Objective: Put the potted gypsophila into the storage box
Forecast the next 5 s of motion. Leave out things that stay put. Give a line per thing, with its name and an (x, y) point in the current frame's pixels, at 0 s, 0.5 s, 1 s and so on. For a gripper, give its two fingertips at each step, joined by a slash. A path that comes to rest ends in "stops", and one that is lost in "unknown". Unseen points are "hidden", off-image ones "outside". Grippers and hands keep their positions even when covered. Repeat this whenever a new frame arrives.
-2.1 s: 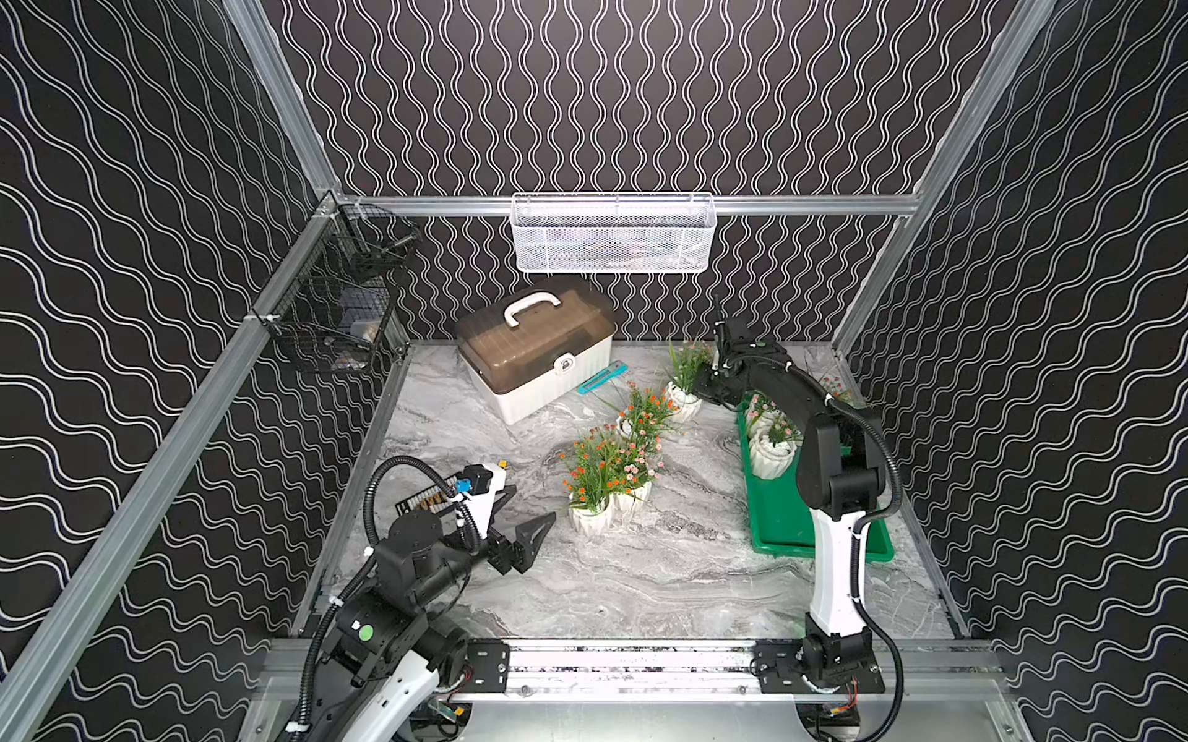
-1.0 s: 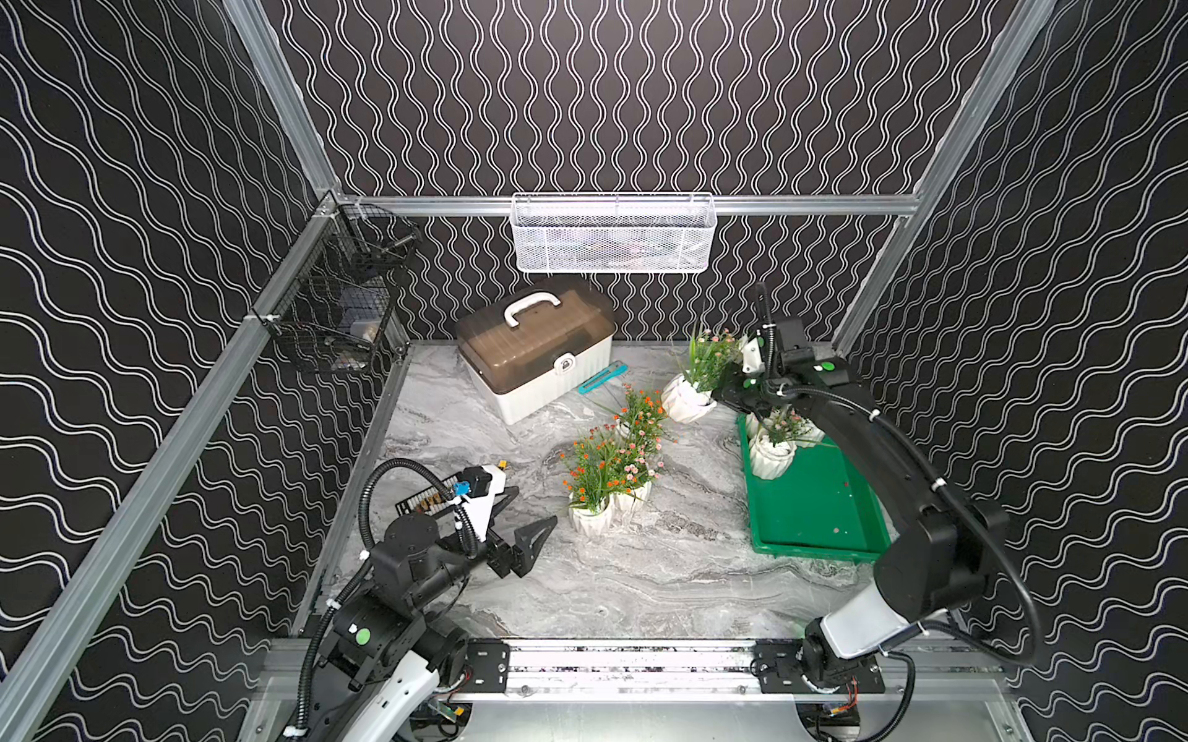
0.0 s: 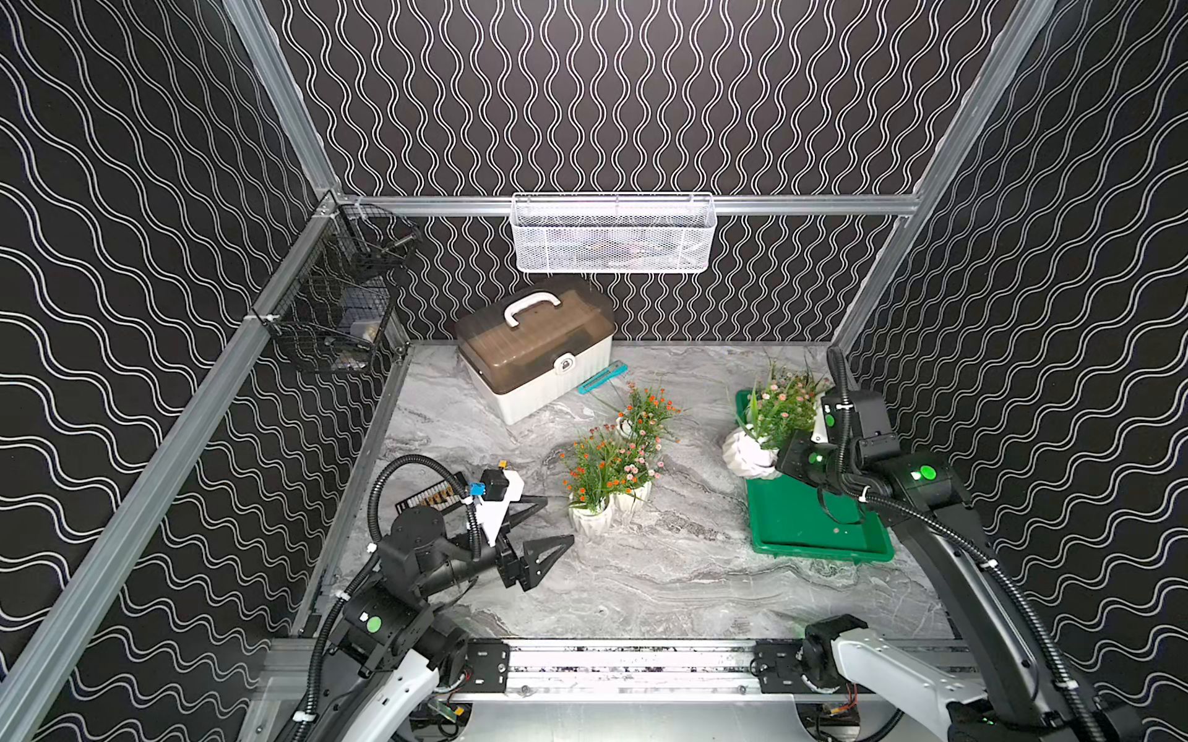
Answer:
green plant in white pot: (763, 432) (830, 462) (843, 462) (837, 447) (831, 441) stops
robot's right gripper: (781, 451)/(784, 453) (848, 480)/(851, 482) (861, 479)/(863, 481) (854, 461)/(856, 463) (844, 460)/(846, 462) (839, 459)/(841, 461) (831, 459)/(834, 461) (828, 445)/(839, 454) (836, 437)/(847, 447) (744, 449)/(751, 455) (697, 489)/(704, 495)

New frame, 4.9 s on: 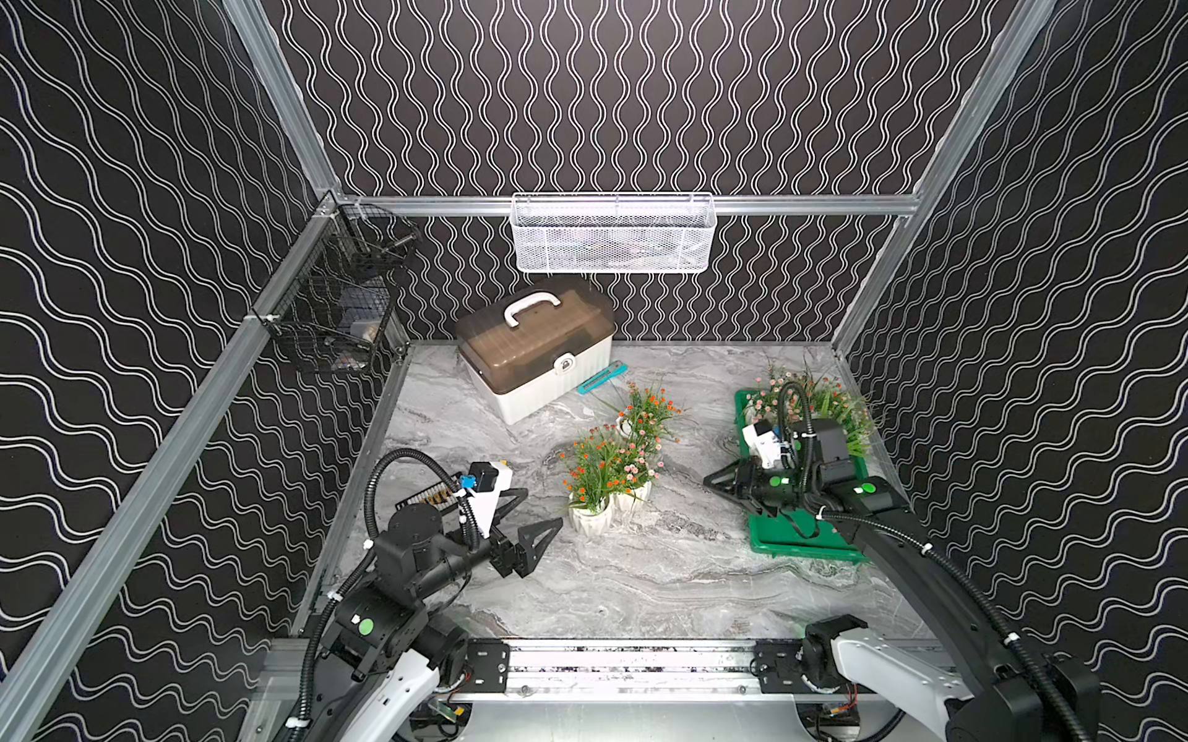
pink gypsophila in white pot: (629, 480) (629, 480) (629, 480) (629, 480) (626, 480) (622, 482) (619, 484) (631, 487) (653, 475) (686, 463) (723, 455)
robot's right gripper: (705, 481)/(712, 487) (670, 495)/(678, 501) (646, 488)/(656, 494) (636, 480)/(647, 485) (635, 481)/(646, 484) (637, 478)/(646, 479) (638, 478)/(646, 479) (655, 486)/(659, 486) (672, 475)/(676, 475) (709, 466)/(713, 467) (743, 462)/(747, 463)

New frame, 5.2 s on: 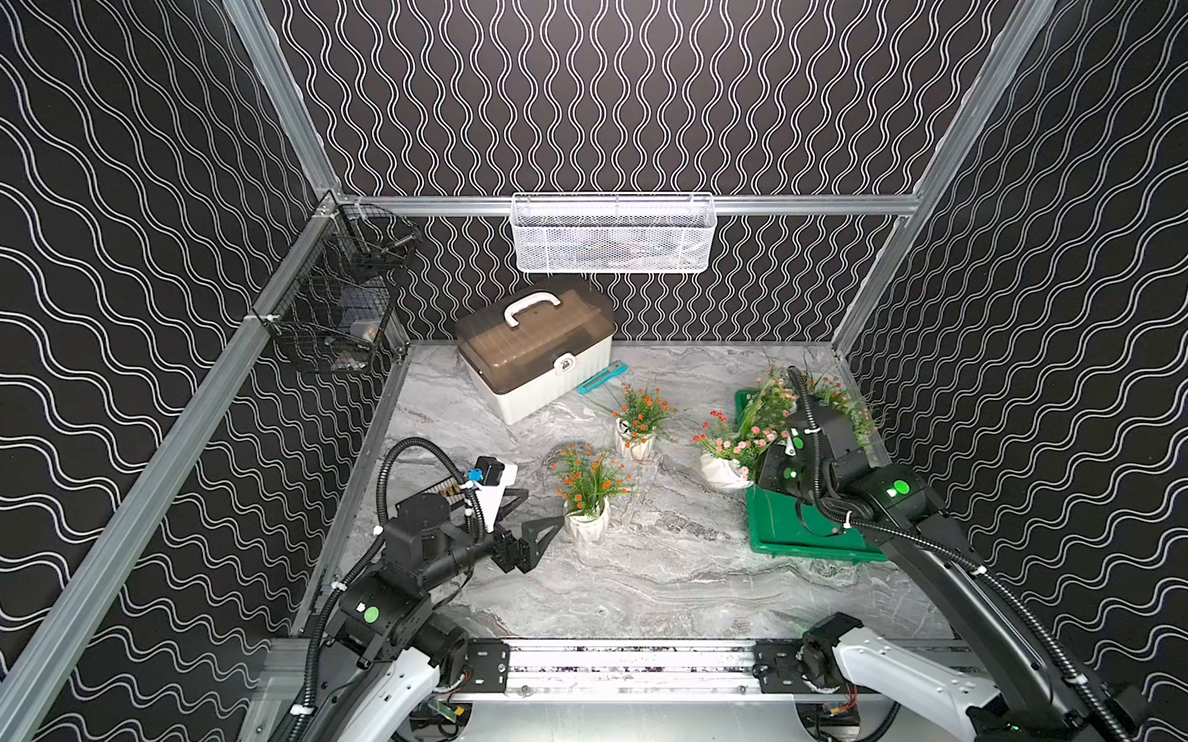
pink gypsophila in white pot: (737, 453) (770, 445) (774, 451) (781, 460) (779, 466) (775, 470) stops
robot's right gripper: (760, 459)/(764, 460) (799, 459)/(803, 461) (803, 464)/(807, 466) (810, 476)/(815, 478) (807, 483)/(811, 485) (799, 484)/(803, 485) (793, 483)/(797, 485) (790, 484)/(794, 486) (790, 475)/(796, 479) (802, 461)/(811, 466) (787, 464)/(798, 470)

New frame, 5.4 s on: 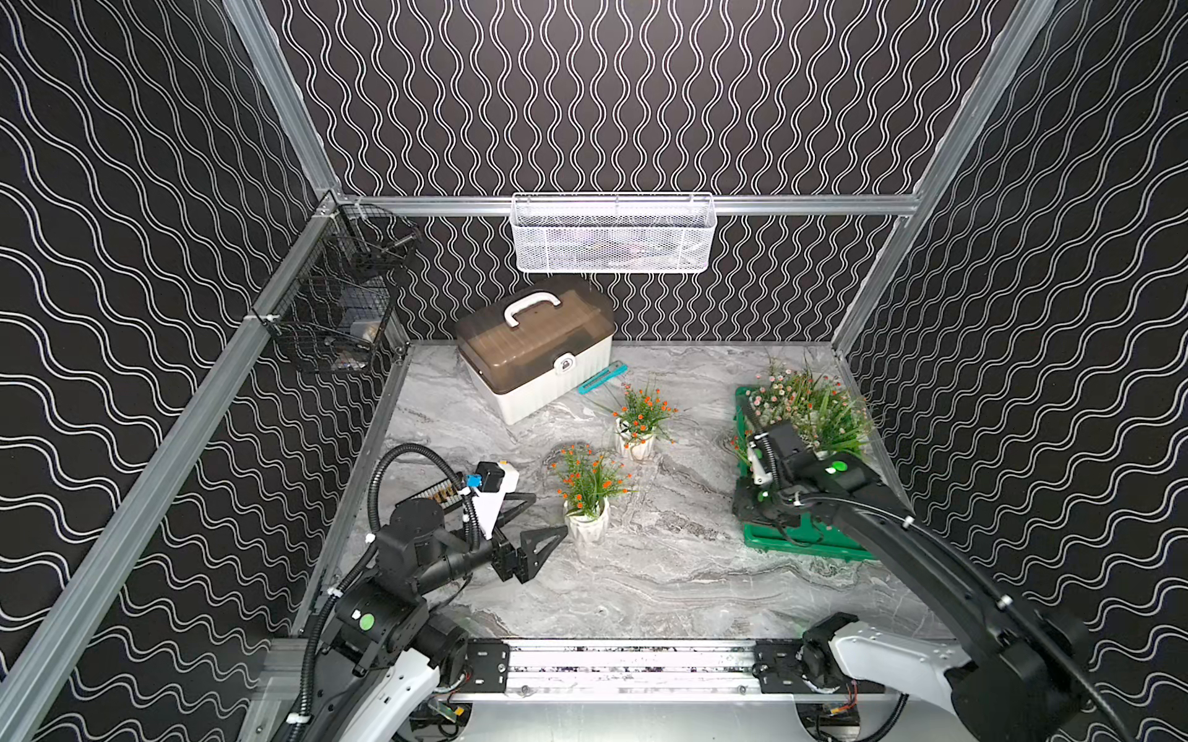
green plant in white pot: (824, 436) (824, 436) (824, 436) (824, 436) (807, 436) (769, 426) (755, 421) stops
pink gypsophila in white pot: (769, 477) (769, 477) (769, 477) (769, 477) (752, 473) (718, 468) (704, 466) stops
green plastic tray: (806, 473) (806, 473) (806, 473) (806, 473) (787, 473) (751, 463) (737, 460) stops
pale pink gypsophila in white pot: (770, 434) (770, 434) (770, 434) (770, 434) (755, 432) (718, 424) (707, 421) stops
robot's left gripper: (536, 498)/(566, 529) (542, 500)/(570, 529) (543, 501)/(570, 531) (541, 501)/(569, 530) (541, 501)/(569, 529) (541, 501)/(570, 529) (531, 495)/(563, 519) (505, 491)/(541, 495) (499, 523)/(528, 519) (524, 518)/(546, 513) (545, 504)/(563, 499)
robot's right gripper: (734, 509)/(748, 511) (738, 516)/(754, 516) (736, 518)/(748, 518) (740, 523)/(745, 523) (718, 521)/(723, 521) (687, 516)/(692, 515) (663, 491)/(676, 490) (673, 473)/(683, 474) stops

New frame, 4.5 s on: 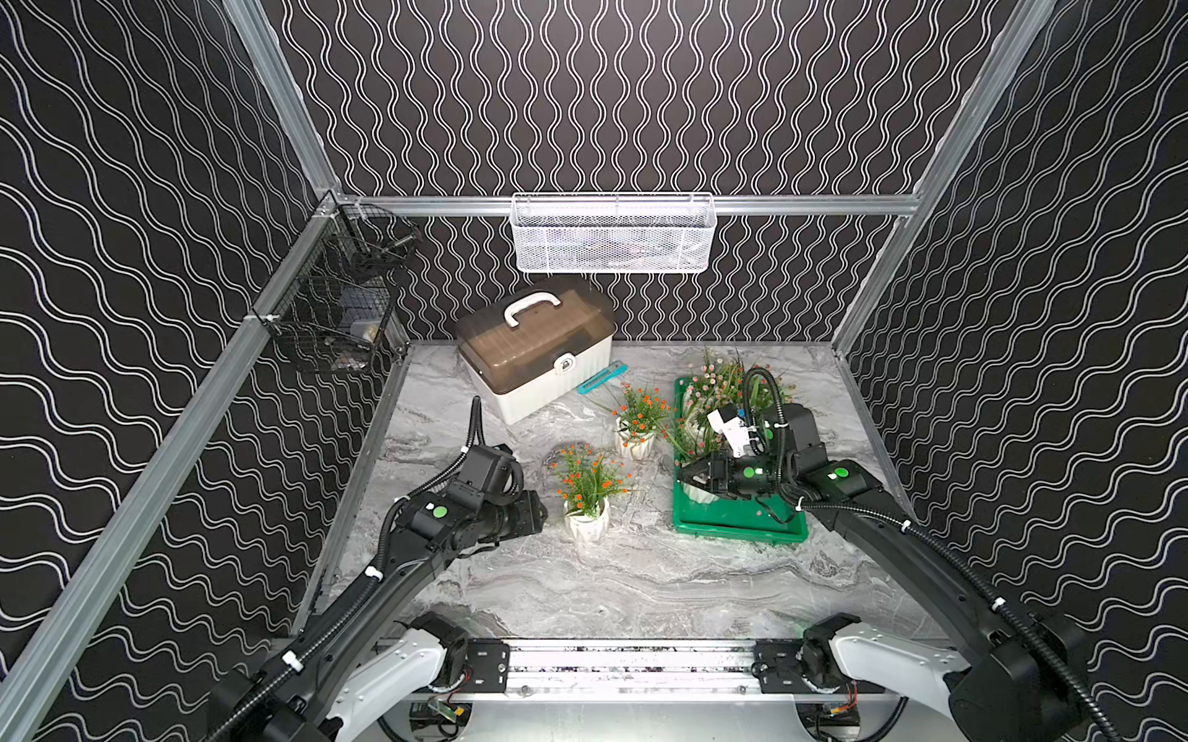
orange gypsophila in white pot: (588, 499) (588, 499) (588, 499) (588, 499) (588, 497) (590, 490) (601, 477) (615, 484) (628, 488) (640, 490) (643, 493)
robot's left gripper: (524, 518)/(546, 513) (545, 504)/(563, 499) (555, 507)/(573, 502) (558, 509)/(576, 506) (568, 507)/(573, 506) (569, 501)/(572, 501) (577, 485)/(580, 485) (589, 490)/(592, 490) (602, 491)/(604, 492) (611, 495)/(614, 495) (615, 495)/(617, 496)
robot's right gripper: (678, 474)/(685, 476) (677, 477)/(684, 479) (678, 478)/(684, 479) (678, 479)/(684, 480) (679, 480)/(686, 481) (684, 483)/(691, 484) (671, 494)/(681, 502) (662, 493)/(673, 496) (662, 500)/(677, 500) (652, 501)/(665, 501) (648, 499)/(659, 498)

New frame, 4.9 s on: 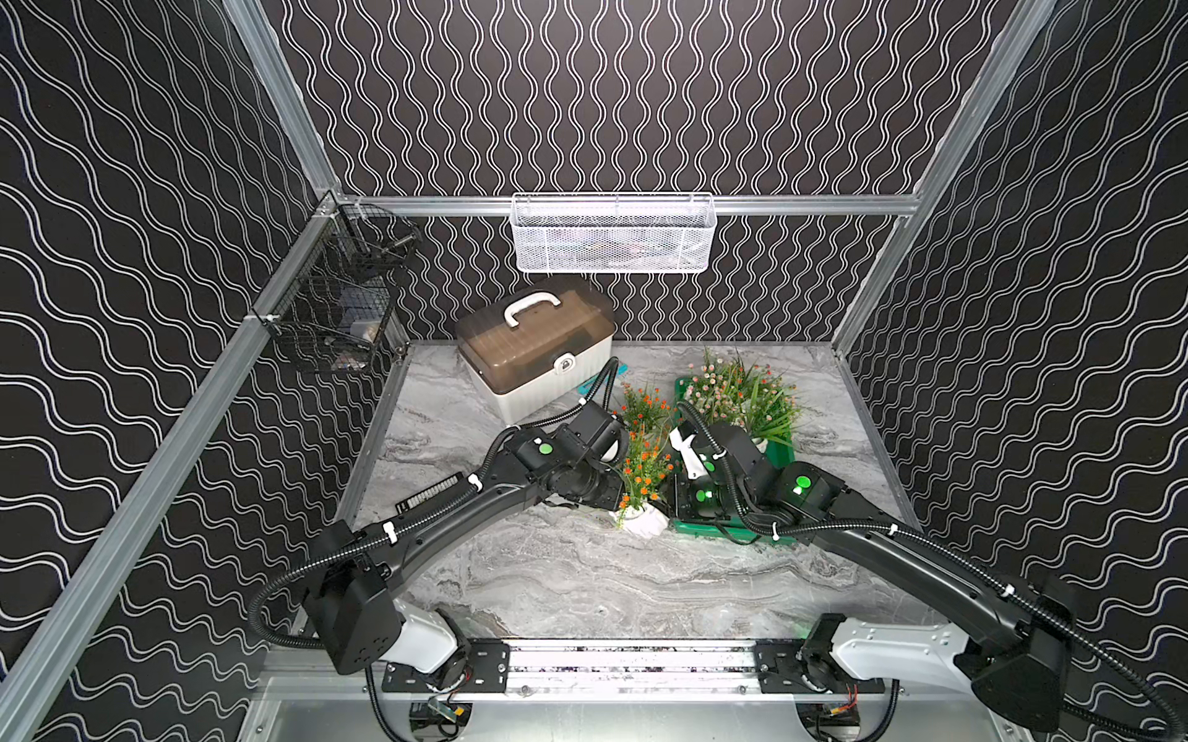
orange gypsophila in white pot: (644, 492) (640, 499) (643, 500) (650, 500) (669, 496) (703, 496) (759, 501) (769, 473) stops
robot's left gripper: (616, 495)/(618, 495) (620, 497)/(623, 498) (625, 495)/(628, 495) (609, 485)/(633, 492) (546, 478)/(570, 482) (531, 485)/(551, 491) (540, 499)/(560, 506) (542, 505)/(561, 516) (543, 503)/(562, 513) (539, 500)/(558, 509) (536, 495)/(556, 503)
robot's right gripper: (648, 498)/(660, 498) (651, 500)/(662, 498) (661, 499)/(663, 499) (667, 499)/(669, 499) (674, 492)/(676, 492) (720, 499)/(723, 499) (779, 503)/(781, 503) (788, 477)/(791, 478) stops

